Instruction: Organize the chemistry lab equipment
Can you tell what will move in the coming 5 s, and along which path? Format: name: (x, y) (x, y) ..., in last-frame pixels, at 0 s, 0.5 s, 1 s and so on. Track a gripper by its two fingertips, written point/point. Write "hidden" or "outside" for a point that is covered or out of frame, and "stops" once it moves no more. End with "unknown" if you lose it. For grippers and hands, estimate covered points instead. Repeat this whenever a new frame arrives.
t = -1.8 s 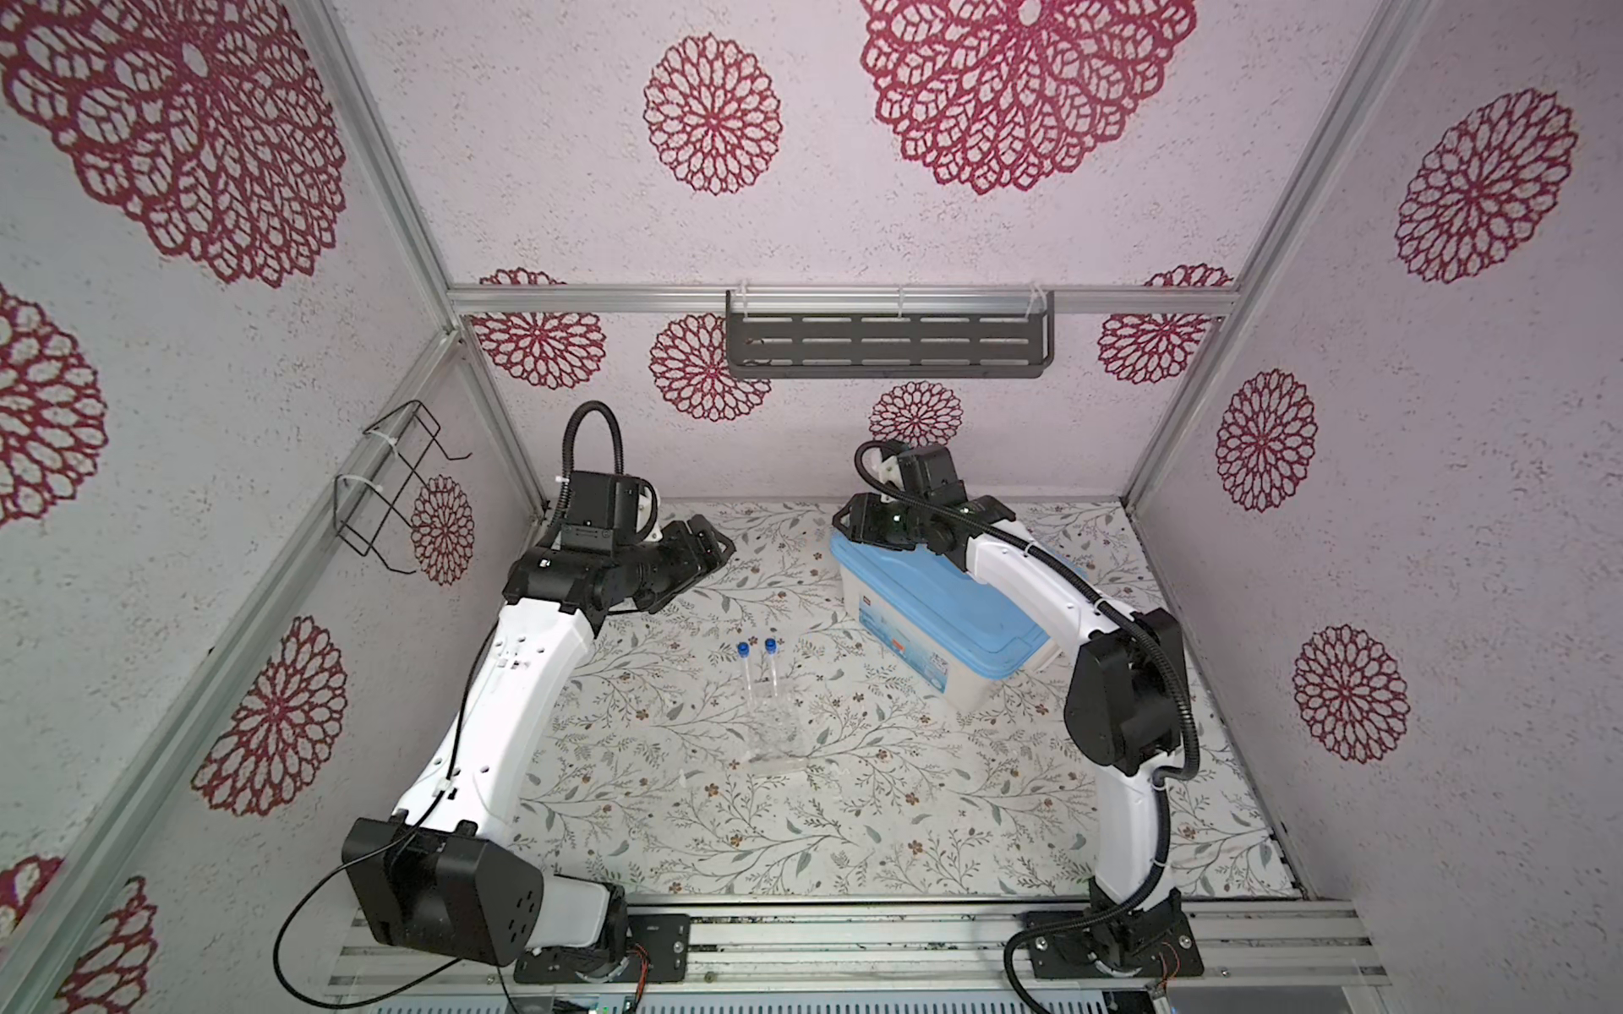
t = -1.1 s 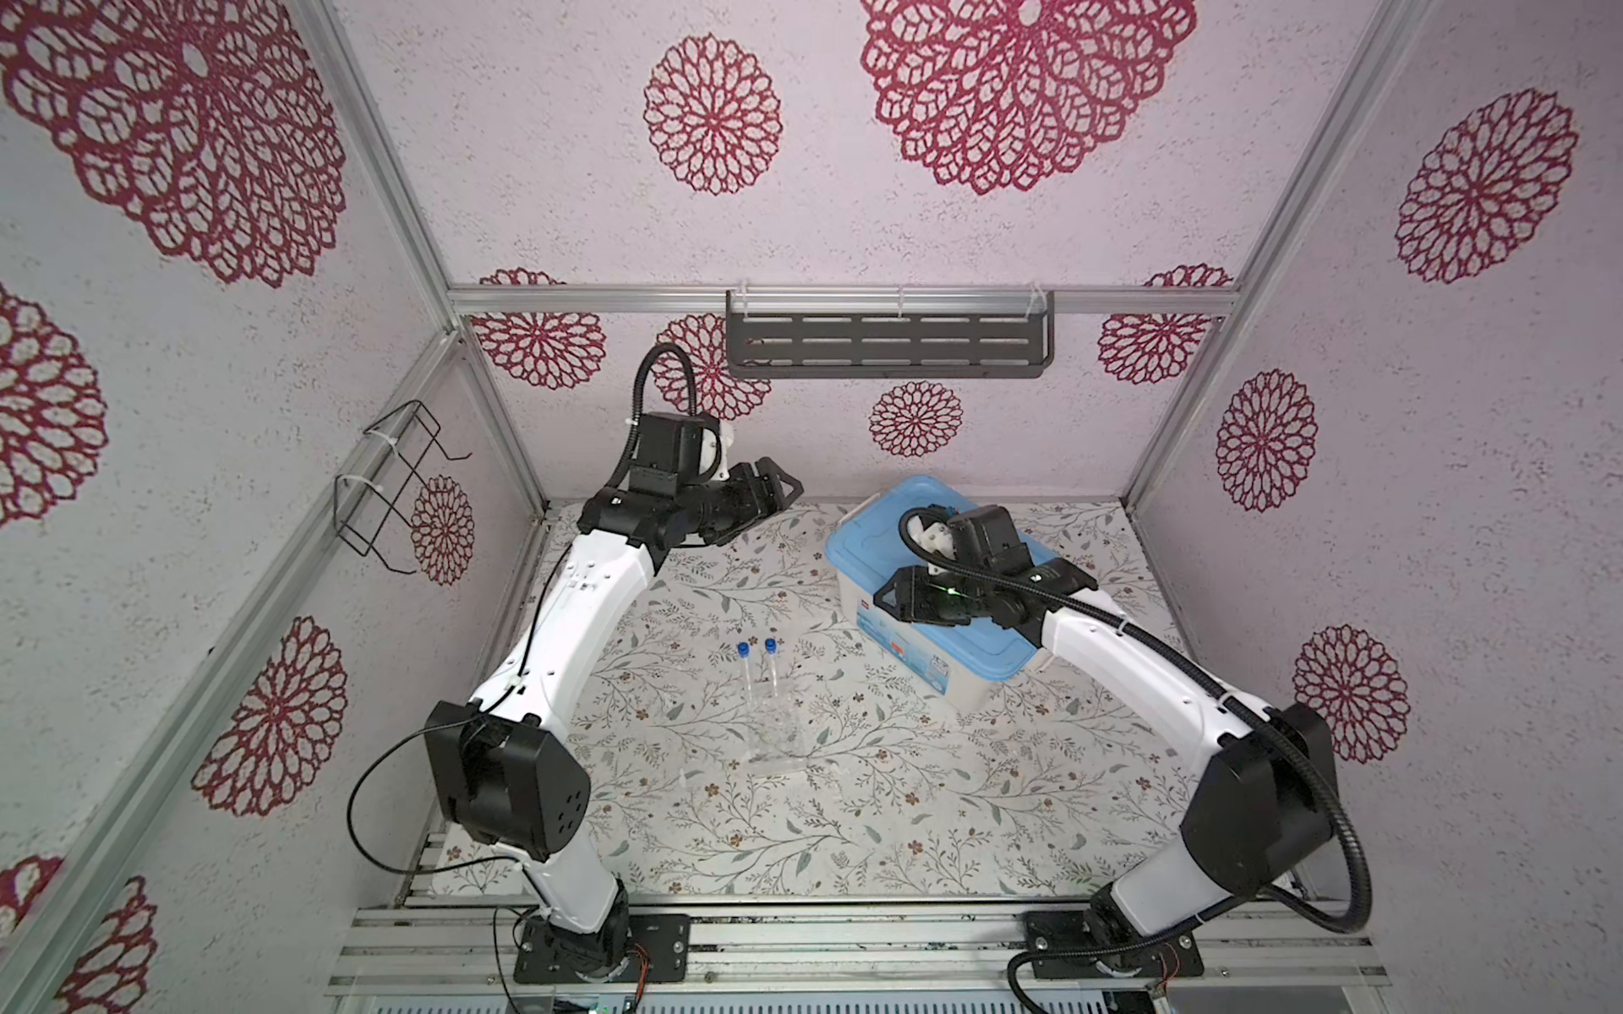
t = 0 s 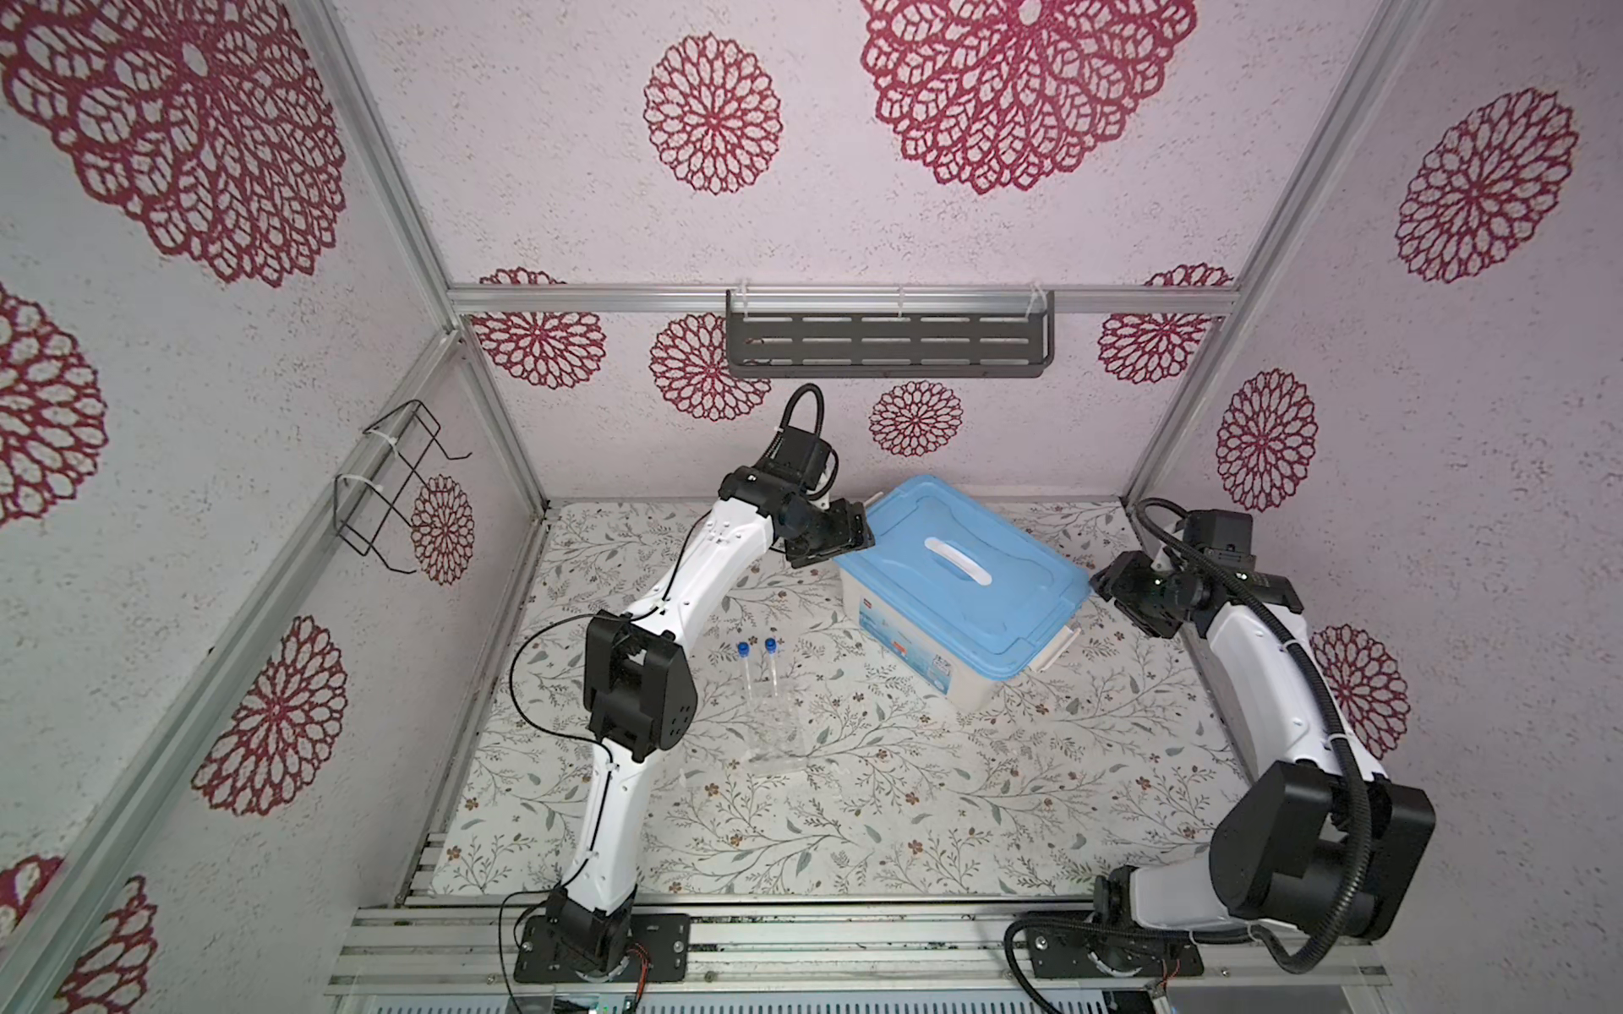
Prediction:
robot's left gripper: (832, 556)/(876, 542) (847, 595)/(892, 582) (816, 548)/(864, 529) (800, 542)/(846, 521) (810, 567)/(853, 551) (835, 617)/(883, 601) (837, 636)/(890, 617) (799, 589)/(850, 565) (804, 585)/(855, 562) (812, 590)/(861, 570) (820, 580)/(863, 564)
robot's right gripper: (1094, 580)/(1121, 602) (1070, 575)/(1092, 590) (1065, 559)/(1085, 568) (1043, 537)/(1060, 539) (1026, 531)/(1044, 530) (1026, 527)/(1047, 527) (1013, 529)/(1048, 531) (1074, 551)/(1114, 571) (1039, 571)/(1065, 594) (1046, 572)/(1066, 589) (1037, 573)/(1061, 582)

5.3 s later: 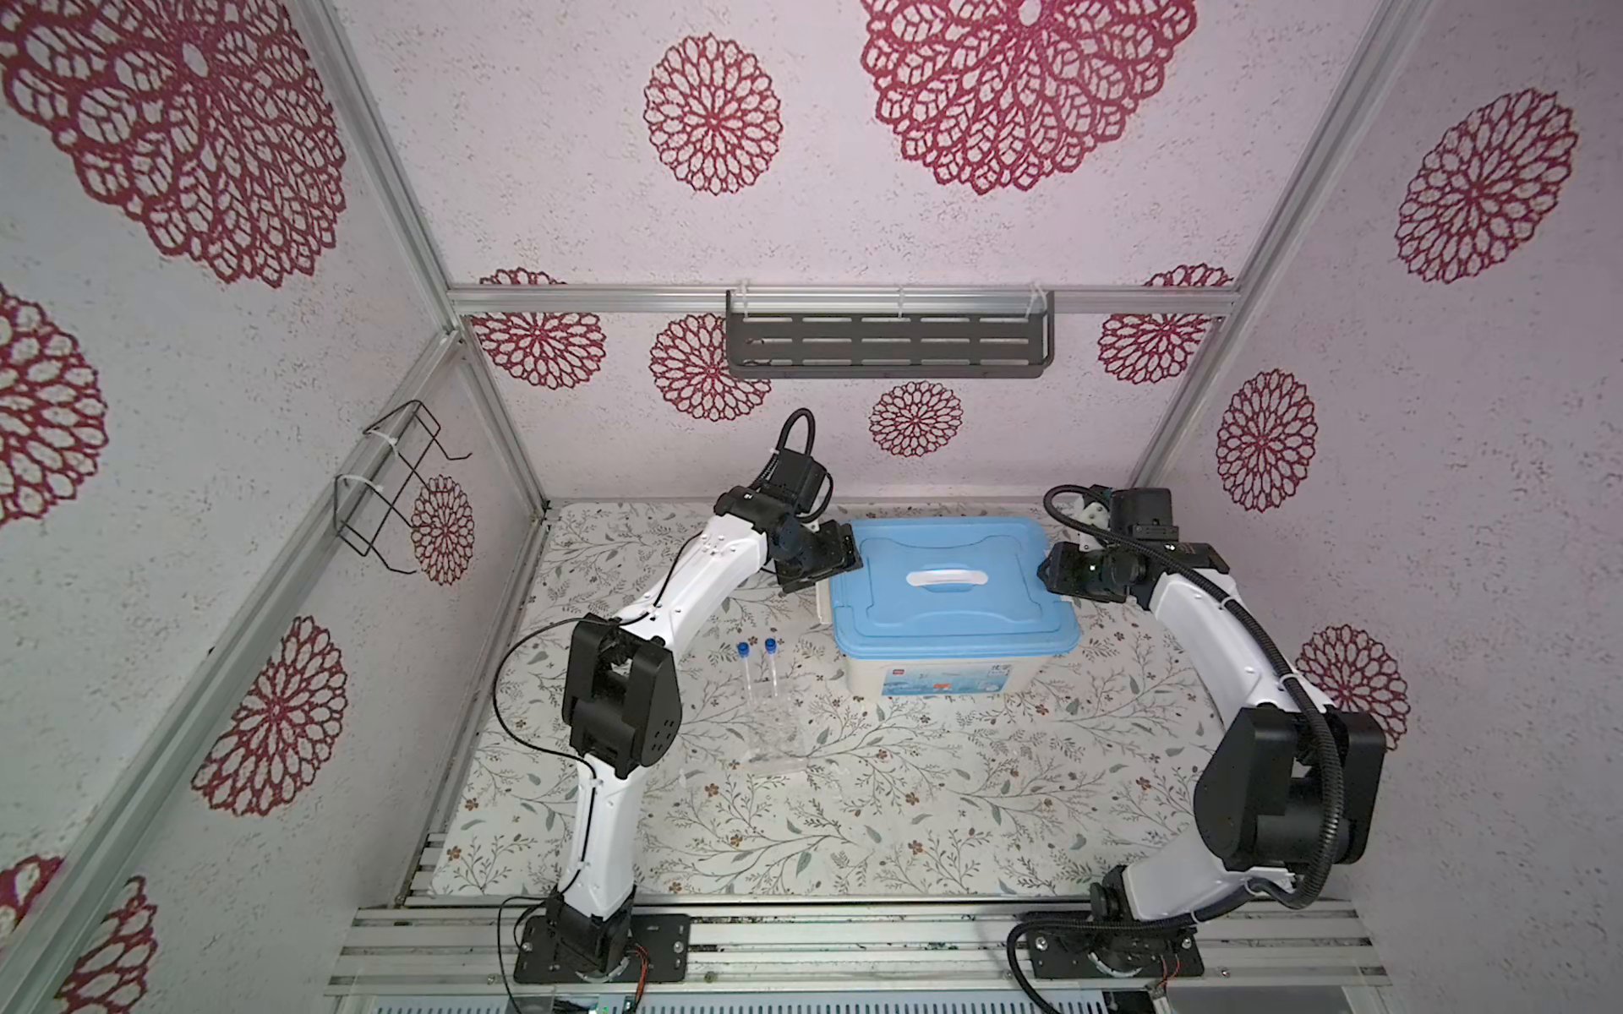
white storage box with blue lid: (951, 603) (951, 603) (951, 603) (953, 602) (954, 601) (954, 601) (954, 601) (954, 601) (940, 595) (910, 588) (908, 588)
robot's left gripper: (819, 580)/(862, 565) (802, 575)/(850, 555) (823, 598)/(862, 569) (831, 580)/(850, 565) (857, 572)/(882, 563) (830, 549)/(866, 539) (665, 510)/(741, 502) (550, 607)/(611, 566) (544, 618)/(599, 575) (554, 615)/(609, 576) (571, 637)/(635, 616)
robot's right gripper: (1038, 572)/(1062, 577) (1040, 576)/(1065, 580) (1039, 576)/(1064, 580) (1040, 574)/(1064, 579) (1039, 574)/(1063, 578) (1027, 574)/(1065, 580) (1067, 531)/(1114, 535) (1116, 609)/(1176, 628) (1072, 632)/(1112, 662) (1032, 601)/(1071, 623) (1049, 649)/(1110, 654)

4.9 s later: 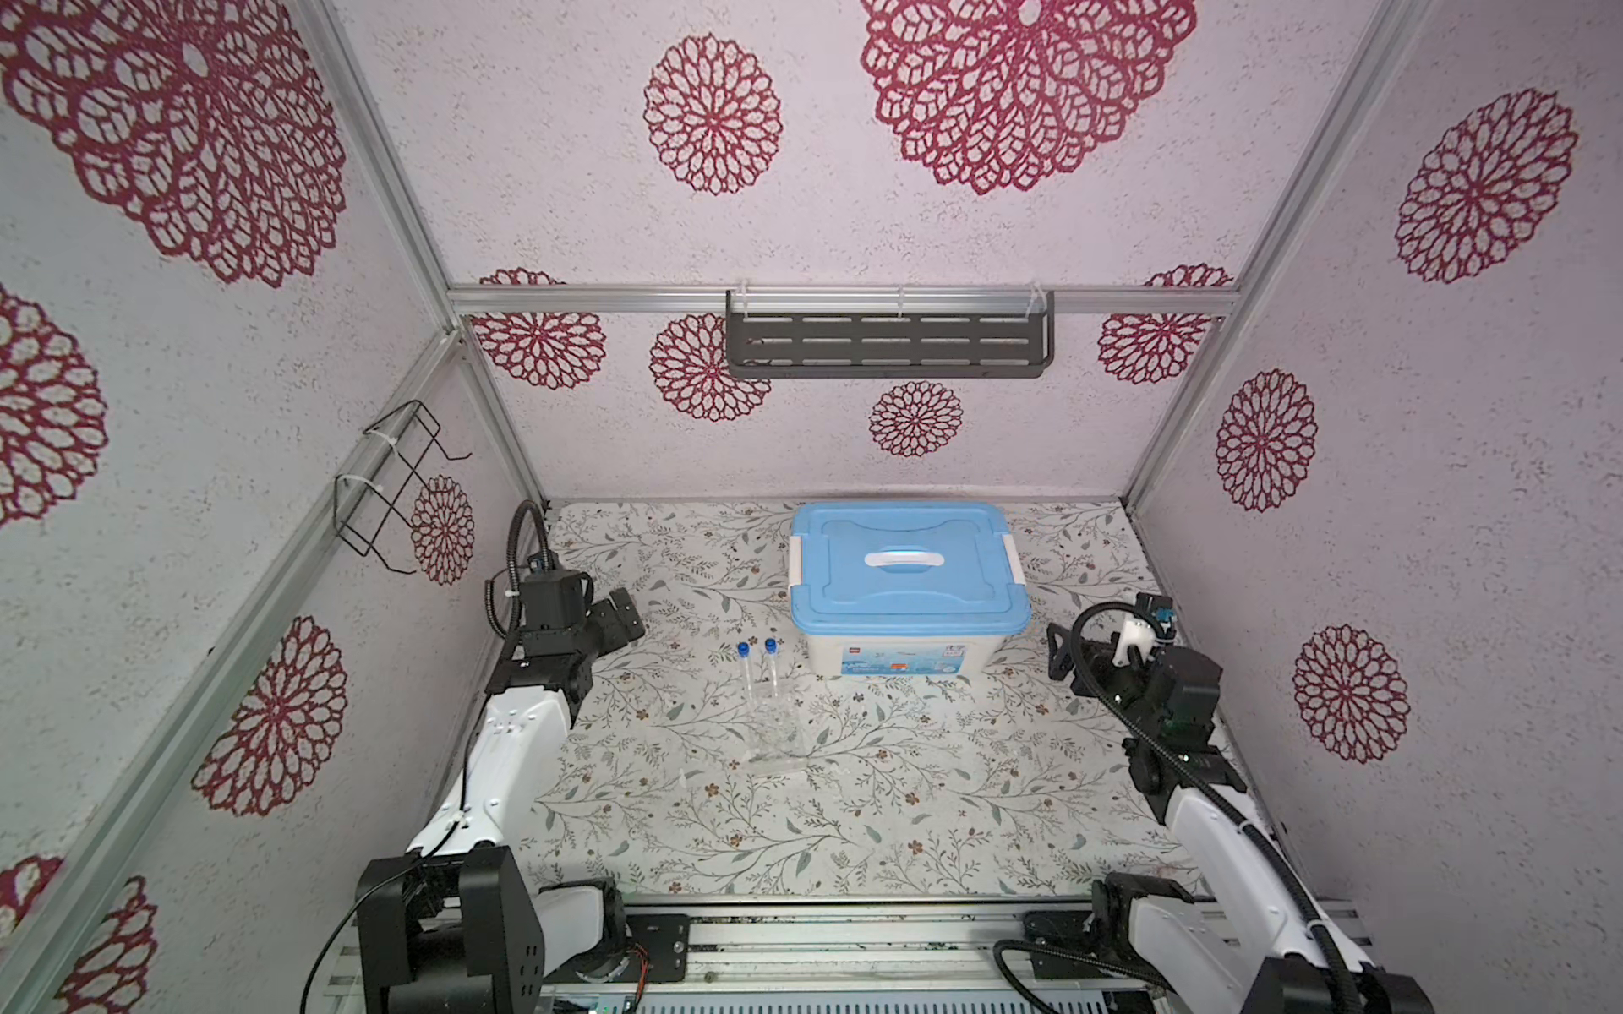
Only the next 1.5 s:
robot's left gripper: (564, 630)/(627, 604) (597, 650)/(660, 643) (590, 630)/(656, 628) (572, 624)/(634, 617)
robot's right gripper: (1051, 627)/(1110, 636) (1037, 680)/(1099, 683) (1047, 636)/(1111, 644) (1050, 639)/(1114, 648)

